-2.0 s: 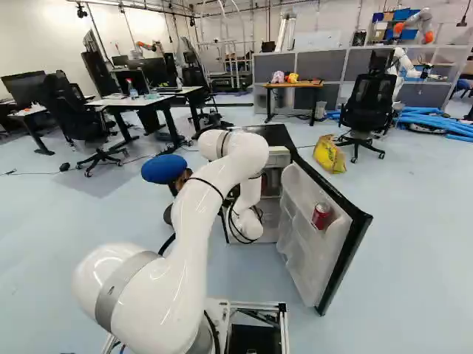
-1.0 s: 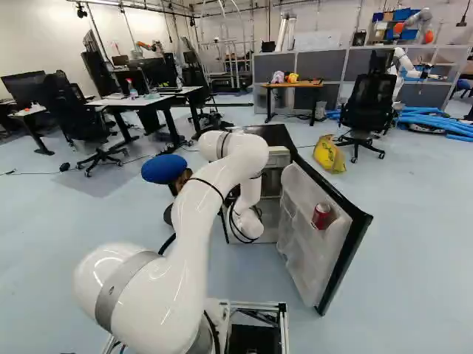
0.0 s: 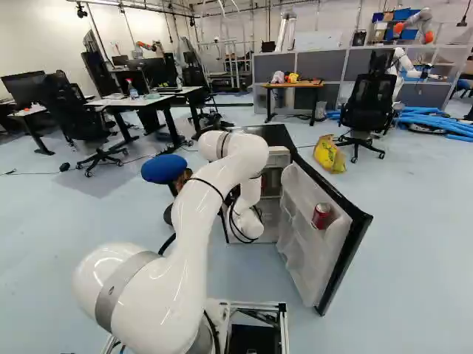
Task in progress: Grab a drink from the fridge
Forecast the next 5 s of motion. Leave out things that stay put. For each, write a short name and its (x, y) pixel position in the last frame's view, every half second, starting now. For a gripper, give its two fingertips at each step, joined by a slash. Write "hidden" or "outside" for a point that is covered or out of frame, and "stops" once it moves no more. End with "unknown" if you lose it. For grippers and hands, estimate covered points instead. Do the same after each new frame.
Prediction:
robot gripper: (224, 192)/(251, 192) (224, 191)/(251, 191) (224, 191)/(251, 191) (225, 190)/(251, 190) (224, 188)/(250, 188) (226, 187)/(248, 187) (228, 186)/(245, 186) (231, 185)/(243, 185) (232, 185)/(241, 185) stops

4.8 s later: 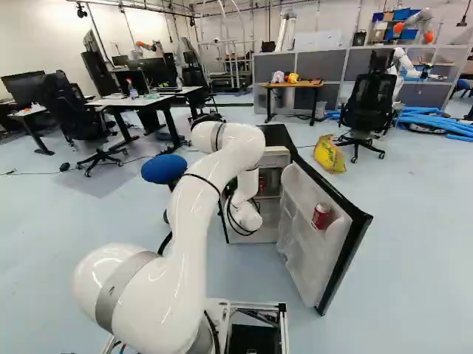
robot gripper: (230, 184)/(239, 184) (228, 184)/(238, 184) (225, 184)/(236, 184) (222, 184)/(233, 184) (218, 185)/(230, 185) (216, 184)/(229, 184) (216, 182)/(229, 182) (217, 178)/(231, 178) (222, 171)/(235, 171) (228, 161)/(241, 161) (233, 150)/(246, 150)

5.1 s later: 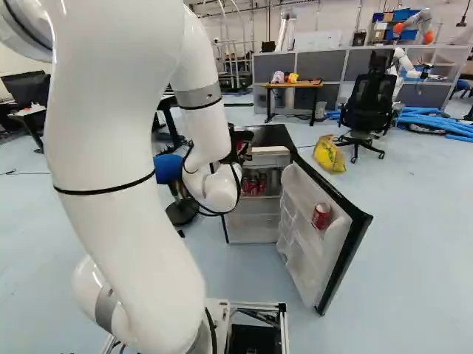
red soda can: (240, 149) (244, 141) (248, 138) stops
robot gripper: (234, 148)/(247, 148) (238, 139)/(251, 139) (242, 136)/(255, 136) (244, 136)/(258, 136) (245, 135)/(259, 135) (241, 134)/(257, 136) (235, 134)/(262, 138) (233, 135)/(264, 140) (232, 139)/(265, 144) (233, 143)/(269, 148) (234, 147)/(274, 152)

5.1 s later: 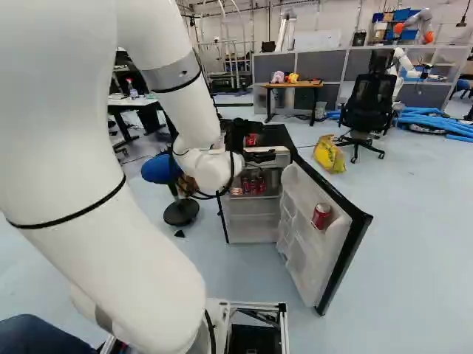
robot gripper: (234, 148)/(275, 153) (241, 149)/(283, 156) (252, 148)/(295, 157) (265, 148)/(307, 159) (277, 146)/(319, 161) (290, 144)/(330, 161) (302, 145)/(341, 166) (313, 146)/(352, 170) (325, 147)/(362, 174) (331, 149)/(367, 178) (330, 151)/(364, 181)

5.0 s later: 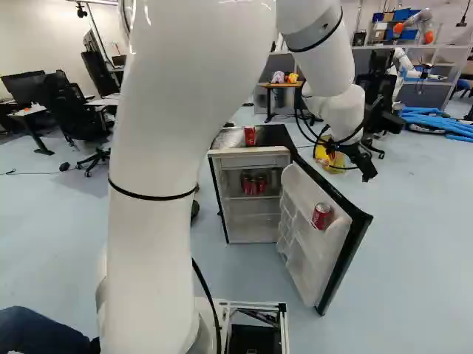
black mini fridge door: (319, 230) (319, 230) (319, 230) (319, 230) (319, 230) (319, 230) (319, 230) (319, 230) (319, 230) (316, 231) (308, 232)
robot gripper: (330, 151)/(364, 181) (327, 156)/(358, 184) (327, 161)/(356, 188) (325, 165)/(354, 191) (323, 169)/(352, 193) (322, 171)/(350, 194) (320, 172)/(347, 196) (319, 174)/(346, 198) (318, 176)/(345, 200) (316, 177)/(343, 203) (312, 179)/(338, 205)

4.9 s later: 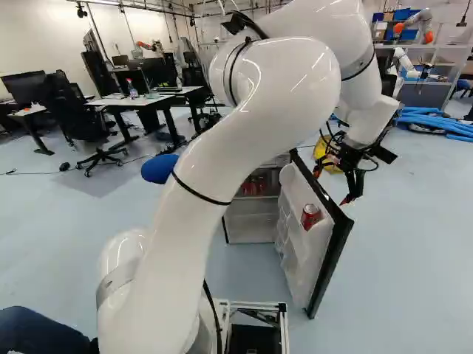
black mini fridge door: (310, 232) (299, 233) (290, 233) (280, 233) (272, 232) (268, 230) (264, 228) (260, 226) (257, 223) (255, 221) (253, 219)
robot gripper: (313, 178)/(339, 205) (308, 181)/(333, 206) (302, 183)/(327, 208) (296, 184)/(320, 209) (289, 185)/(314, 210) (285, 185)/(310, 208) (280, 184)/(305, 207) (275, 184)/(302, 205) (271, 184)/(298, 204) (266, 183)/(292, 202) (257, 184)/(283, 202)

